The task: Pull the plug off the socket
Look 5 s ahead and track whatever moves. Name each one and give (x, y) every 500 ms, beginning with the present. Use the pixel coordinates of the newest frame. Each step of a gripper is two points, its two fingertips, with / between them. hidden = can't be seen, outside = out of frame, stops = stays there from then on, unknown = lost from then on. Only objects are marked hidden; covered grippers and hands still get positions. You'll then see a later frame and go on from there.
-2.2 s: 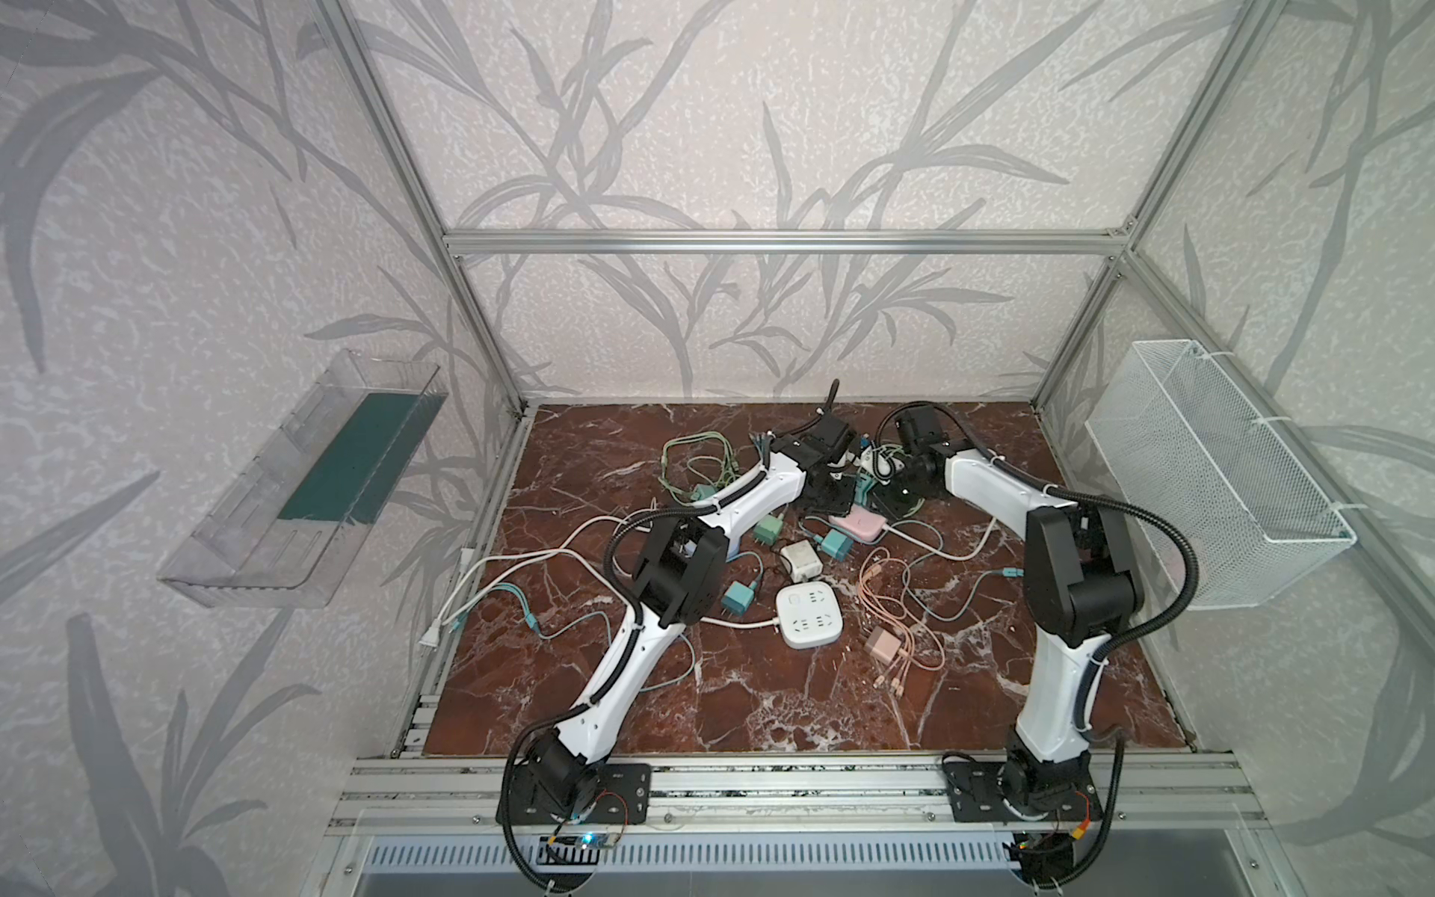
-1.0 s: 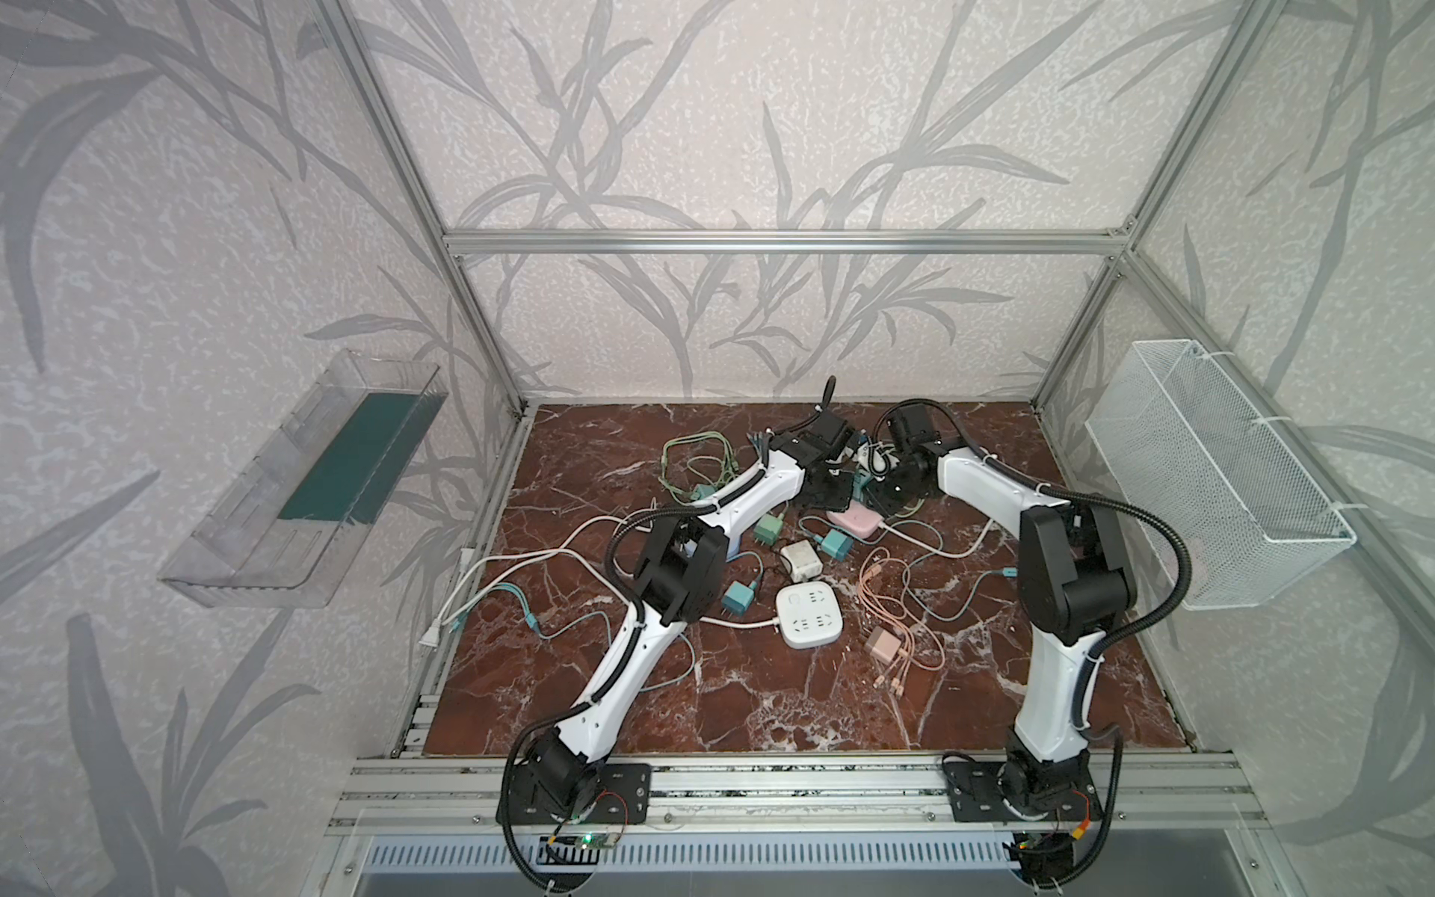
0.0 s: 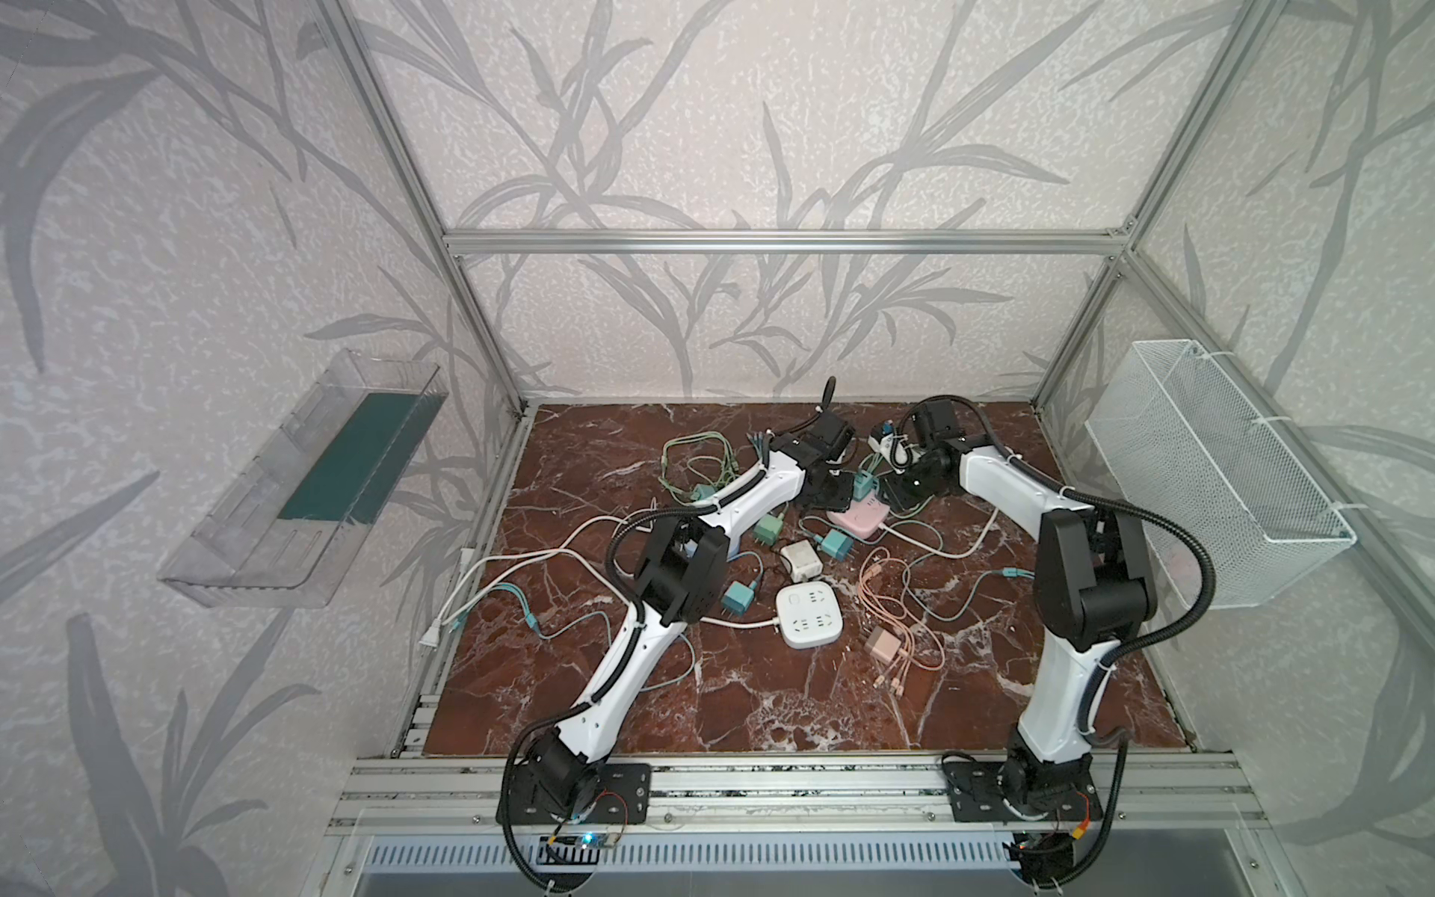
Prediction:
teal charger plug: (890, 489) (913, 502) (930, 514) (930, 519) (929, 520) (928, 524) (916, 518) stops
robot's right gripper: (880, 499)/(897, 488) (899, 514)/(917, 505) (923, 520)/(942, 511) (929, 527)/(948, 518) (924, 528)/(944, 518) (912, 528)/(939, 515) (909, 501)/(941, 488) (872, 503)/(899, 487) (852, 494)/(876, 477) stops

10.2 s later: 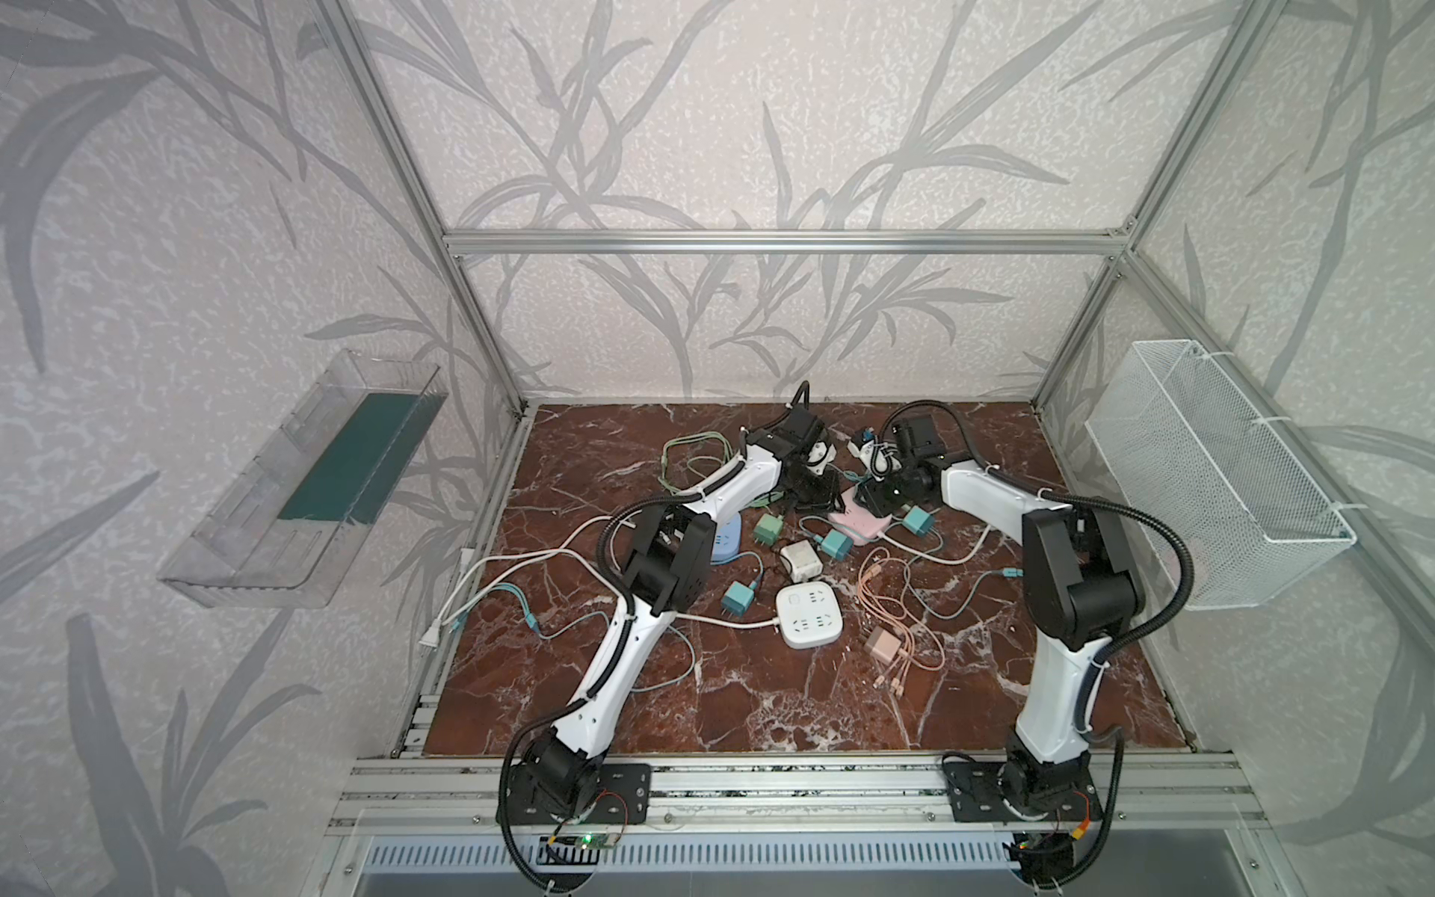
teal charger plug: (865, 491) (861, 487) (860, 483) (860, 470) (885, 467) (903, 476) (907, 487) (904, 491) stops
robot's left gripper: (829, 513)/(844, 512) (828, 510)/(839, 509) (825, 509)/(837, 508) (826, 510)/(838, 509) (826, 509)/(838, 509) (827, 508)/(839, 507) (827, 511)/(840, 510) (826, 514)/(842, 512) (821, 501)/(845, 499) (812, 491)/(845, 489) (792, 485)/(832, 485)
robot's right gripper: (855, 500)/(871, 490) (852, 497)/(868, 487) (851, 495)/(867, 485) (848, 475)/(865, 464) (878, 471)/(896, 462) (894, 491)/(913, 482) (900, 503)/(919, 494) (895, 503)/(918, 493) (890, 488)/(919, 479) (894, 483)/(933, 469) (902, 497)/(951, 481)

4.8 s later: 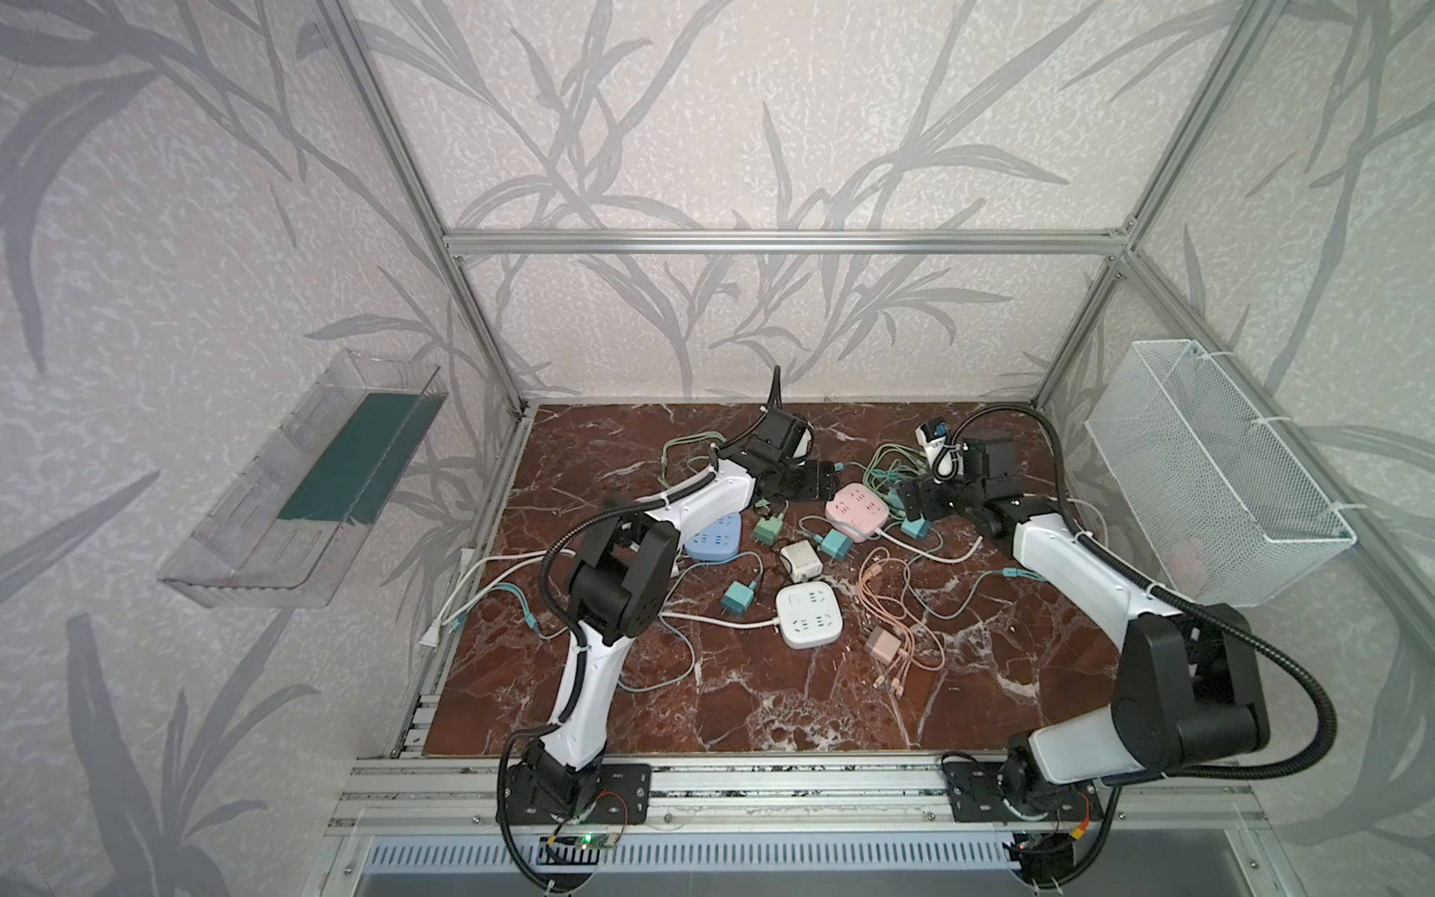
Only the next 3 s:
robot's left gripper: (801, 487)/(839, 486) (766, 485)/(813, 487) (718, 485)/(770, 489) (576, 509)/(635, 502) (555, 536)/(610, 526) (557, 527)/(611, 516) (557, 525)/(611, 514)
robot's right gripper: (897, 488)/(944, 472) (916, 523)/(969, 509) stops

